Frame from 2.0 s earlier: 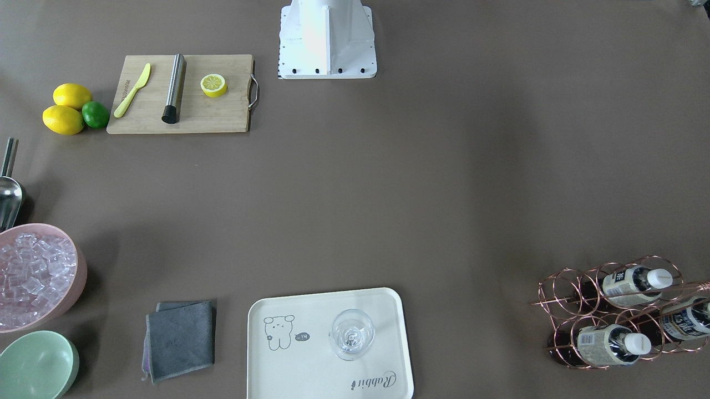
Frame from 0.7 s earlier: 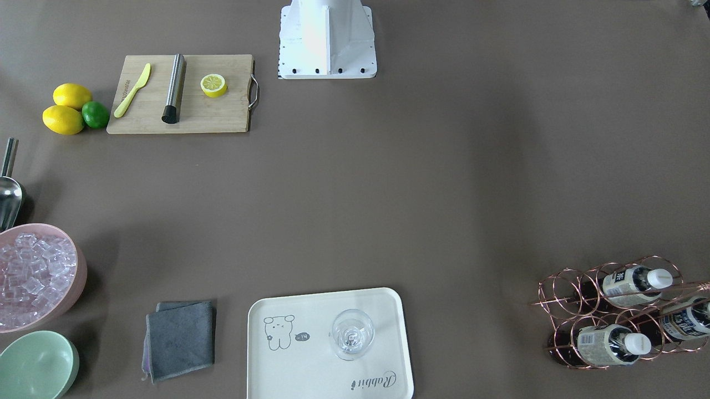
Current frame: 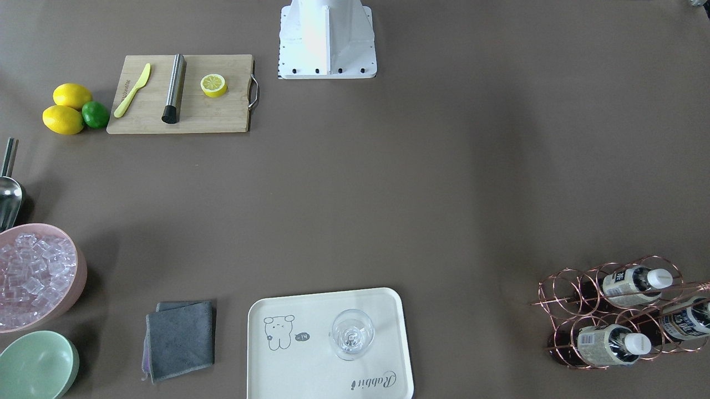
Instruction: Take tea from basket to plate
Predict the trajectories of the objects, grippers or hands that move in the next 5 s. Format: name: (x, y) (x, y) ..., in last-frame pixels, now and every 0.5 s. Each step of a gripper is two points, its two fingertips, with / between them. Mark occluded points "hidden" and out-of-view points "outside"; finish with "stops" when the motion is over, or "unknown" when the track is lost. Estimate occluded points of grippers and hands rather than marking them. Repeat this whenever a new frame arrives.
robot's left gripper: outside outside outside outside outside outside outside outside outside outside outside/(709, 262)

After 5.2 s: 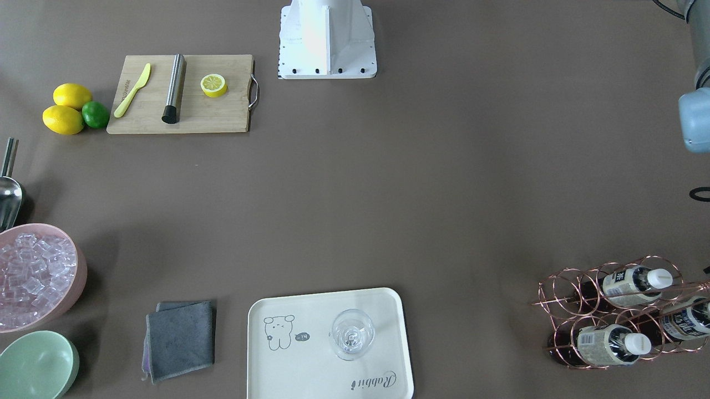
copper wire basket: (622, 313) (618, 285) (613, 257) (602, 230) (519, 205) (436, 181) (401, 172) (369, 164) (337, 156) (332, 153) (327, 150)
tea bottle with white cap: (600, 345) (597, 319) (594, 293) (584, 267) (490, 235) (397, 203) (361, 193) (328, 184) (296, 175) (291, 171) (286, 167)
tea bottle with white cap: (623, 288) (620, 260) (617, 231) (607, 203) (524, 181) (442, 159) (405, 150) (371, 141) (337, 133) (332, 130) (328, 128)
tea bottle with white cap: (679, 324) (677, 297) (676, 270) (667, 244) (576, 226) (484, 208) (448, 196) (415, 183) (383, 172) (377, 169) (372, 167)
robot's left gripper: outside/(709, 268) outside outside outside (674, 157)/(662, 144) (500, 153)/(496, 141) (402, 127)/(399, 115) (366, 107)/(364, 95) (341, 99)/(339, 88) (332, 103)/(331, 93) (330, 105)/(329, 94)
robot's right gripper: outside outside outside outside outside outside outside (15, 187)/outside (86, 205)/(42, 198) (129, 225)/(88, 212) (169, 226)/(131, 210)

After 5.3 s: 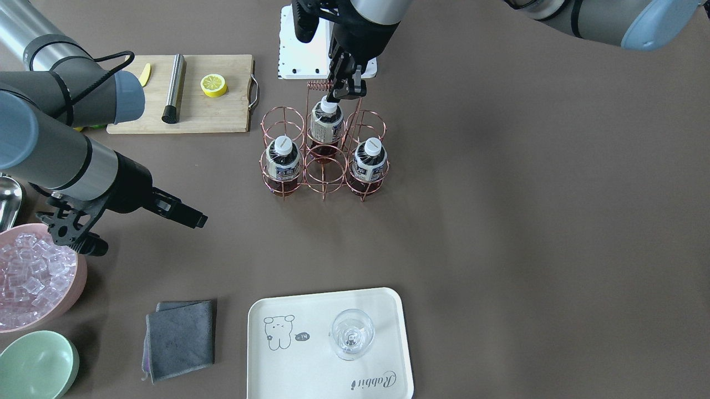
copper wire basket: (324, 149) (324, 149) (324, 149) (324, 149) (324, 149) (324, 150) (325, 150) (325, 150) (328, 150) (333, 152) (351, 156)
tea bottle with white cap: (283, 164) (283, 164) (283, 164) (284, 165) (286, 166) (283, 164) (274, 158) (268, 156) (268, 209) (260, 277) (255, 333)
tea bottle with white cap: (325, 126) (325, 126) (325, 126) (324, 127) (323, 128) (322, 129) (323, 129) (324, 129) (328, 129) (334, 131) (353, 135)
tea bottle with white cap: (368, 165) (368, 165) (368, 165) (368, 165) (368, 164) (367, 163) (368, 164) (368, 165) (373, 167) (382, 170) (404, 175)
robot's left gripper: (331, 106)/(329, 95) (331, 107)/(330, 97) (331, 107)/(330, 96) (332, 107)/(330, 97) (331, 107)/(330, 97) (332, 108)/(330, 97) (332, 108)/(330, 97) (332, 107)/(330, 97) (331, 106)/(330, 95) (336, 96)/(335, 85) (374, 93)/(370, 82)
robot's right gripper: (204, 222)/(169, 204) (279, 202)/(244, 180) (303, 185)/(267, 163) (306, 171)/(271, 148) (306, 165)/(277, 146) (300, 151)/(285, 142) (278, 132)/(263, 122) (260, 131)/(245, 120) (270, 207)/(251, 194) (236, 293)/(218, 281) (245, 328)/(226, 320)

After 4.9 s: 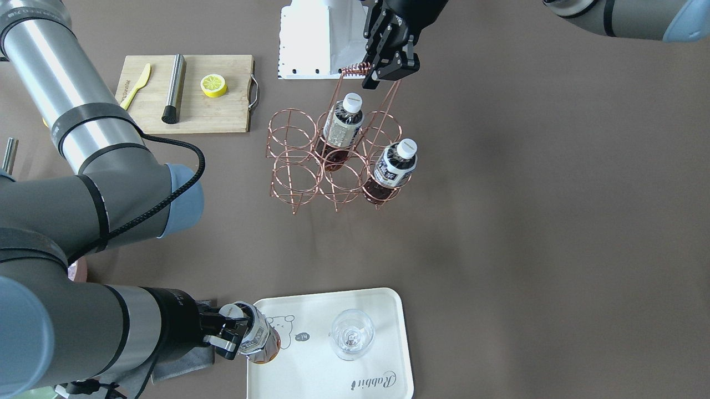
copper wire basket: (337, 153) (414, 170) (490, 187) (563, 204) (593, 215) (624, 226) (648, 239) (643, 265) (638, 290) (634, 310) (631, 313)
tea bottle with white cap: (253, 332) (263, 335) (273, 338) (283, 340) stops
tea bottle with white cap: (339, 132) (416, 148) (493, 165) (566, 180) (599, 191) (632, 202) (658, 215) (651, 239) (645, 263) (639, 281) (632, 280)
tea bottle with white cap: (389, 172) (470, 187) (551, 203) (628, 218) (651, 234) (674, 250) (693, 266) (689, 290) (686, 314) (683, 332) (682, 332)
robot's left gripper: (364, 92)/(361, 81) (438, 99)/(432, 89) (550, 123)/(540, 113) (674, 138)/(662, 128) outside outside outside outside outside outside outside
robot's right gripper: (242, 325)/(223, 316) (261, 333)/(240, 329) (271, 332)/(249, 331) (281, 326)/(257, 325) (288, 313)/(249, 313) (232, 273)/(171, 276) (82, 214)/(24, 215) outside outside outside outside

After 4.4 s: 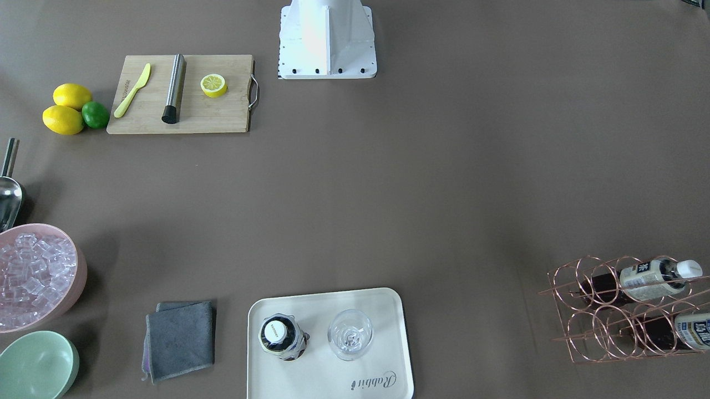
copper wire basket: (635, 309) (632, 312) (629, 316) (624, 316) (618, 317) stops
tea bottle with white cap: (640, 282) (634, 280) (628, 279) (622, 281) (616, 282) stops

